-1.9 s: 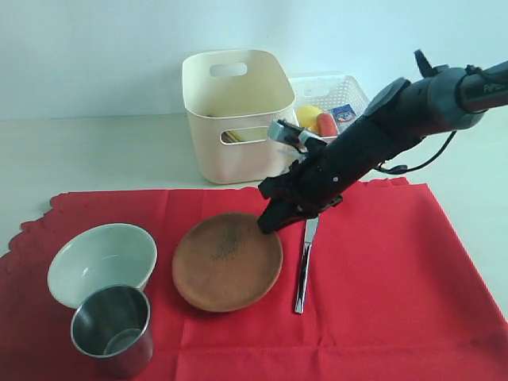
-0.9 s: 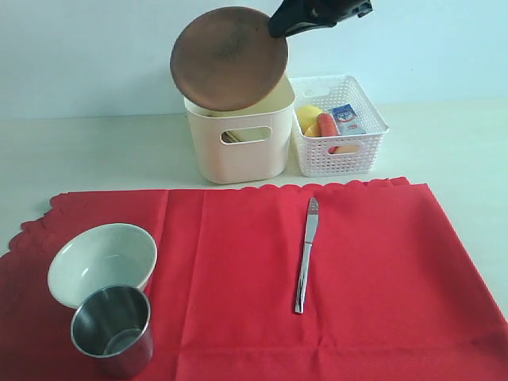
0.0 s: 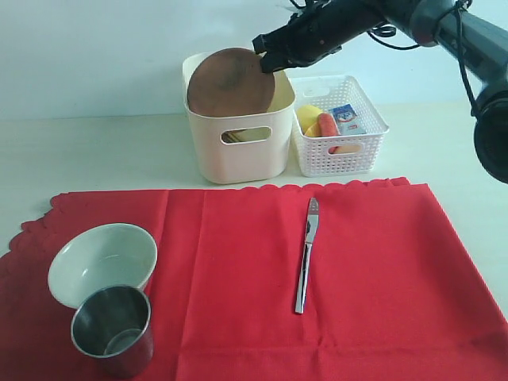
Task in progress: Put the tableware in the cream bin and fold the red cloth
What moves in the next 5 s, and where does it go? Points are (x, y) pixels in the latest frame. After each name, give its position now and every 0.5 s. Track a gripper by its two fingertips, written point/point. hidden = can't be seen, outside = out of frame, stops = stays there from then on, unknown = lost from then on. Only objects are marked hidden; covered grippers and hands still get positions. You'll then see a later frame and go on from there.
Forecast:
brown round plate: (231, 89) (235, 106) (241, 131) (242, 137) stops
robot's right gripper: (265, 66)/(269, 66) (267, 81)/(270, 80) (262, 87)/(275, 86) (267, 61)/(285, 60) (267, 54)/(268, 54) (218, 92)/(218, 92) (285, 149)/(285, 149) (315, 234)/(315, 234) (288, 245)/(305, 237) (300, 265)/(324, 259) (291, 269)/(316, 265)

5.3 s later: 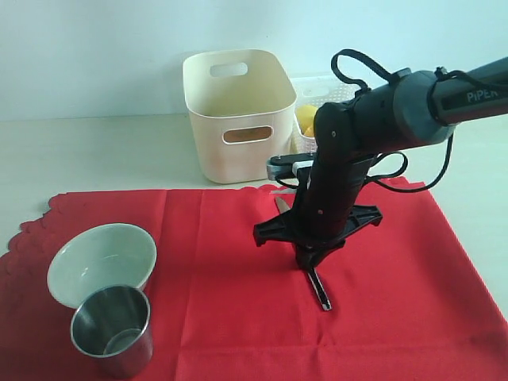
silver table knife: (303, 254) (308, 228) (298, 166) (260, 64) (247, 52) (239, 67) (237, 100) (242, 129) stops
robot's right gripper: (301, 266)/(309, 264) (315, 254)/(323, 252) (300, 179)/(308, 176) (252, 62)/(260, 60) (248, 56)/(254, 55) (248, 99)/(253, 96) (245, 109)/(260, 101) (237, 60)/(265, 50) (249, 59)/(273, 56) (214, 148)/(237, 138) (127, 253)/(156, 222)

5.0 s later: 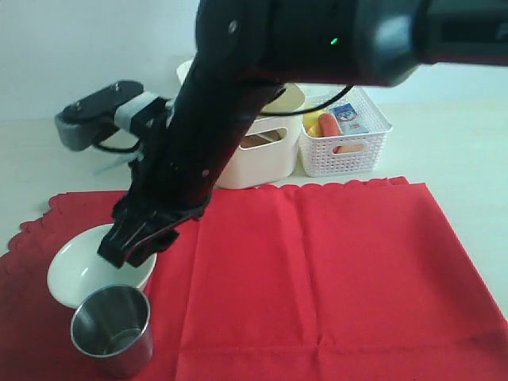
steel cup: (112, 330) (118, 288) (124, 245) (189, 160) (255, 75) (268, 50) (255, 88) (240, 118) (223, 116) stops
robot's right gripper: (127, 253)/(156, 222) (139, 317)/(156, 297) (141, 226)/(143, 224) (242, 53)/(244, 52) (285, 32)/(287, 31) (285, 37)/(287, 37) (270, 87)/(271, 87) (260, 97)/(278, 91) (283, 57)/(291, 56) (328, 13)/(328, 13) (427, 23)/(428, 23)

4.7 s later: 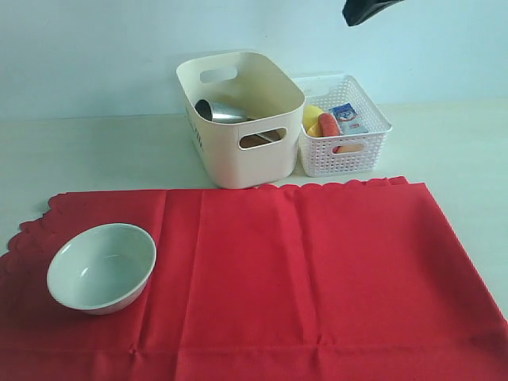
white ceramic bowl: (102, 268) (102, 268) (102, 268) (102, 268) (102, 268) (102, 268) (102, 268) (102, 268) (99, 263) (95, 238) (101, 127)
robot's left gripper: outside outside outside outside outside outside outside (82, 230)/(114, 246) (142, 278)/(176, 305) (154, 284)/(157, 288) (146, 159)/(149, 162)
robot's right gripper: (351, 19)/(351, 19) (492, 29)/(492, 29) outside outside outside outside outside stops

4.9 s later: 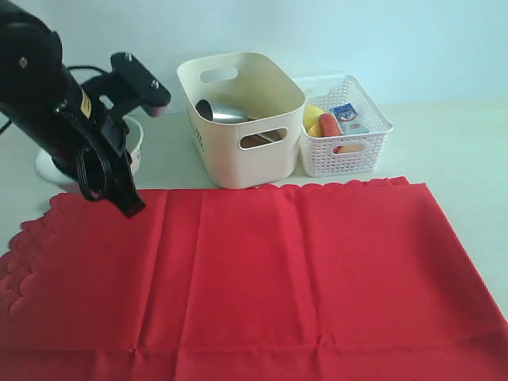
white ceramic bowl: (90, 154) (148, 19) (198, 35) (220, 70) (240, 106) (251, 129) stops
robot's left gripper: (146, 190)/(148, 194) (203, 51)/(206, 55) (251, 56)/(253, 59) (266, 93)/(268, 95) (274, 99)/(286, 113) (287, 60)/(312, 88) (263, 123)/(285, 154) (153, 152)/(192, 174) (70, 183)/(118, 197) (28, 253)/(76, 256) outside/(29, 291)

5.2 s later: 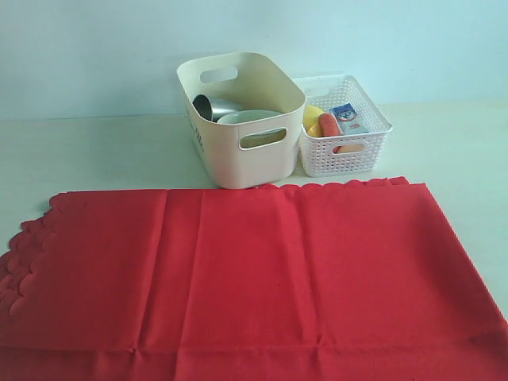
robot's left gripper: outside/(15, 286) outside/(36, 292) outside/(43, 281) (3, 294)/(46, 281) (7, 294)/(48, 279) (39, 291)/(75, 274) (73, 273)/(74, 272) (62, 230)/(64, 229) (65, 205)/(67, 204) (67, 201)/(69, 200) (68, 199)/(69, 198)
robot's right gripper: outside outside outside outside outside outside outside outside (483, 264)/(483, 264) (431, 252)/(432, 252) (440, 267)/(440, 267)

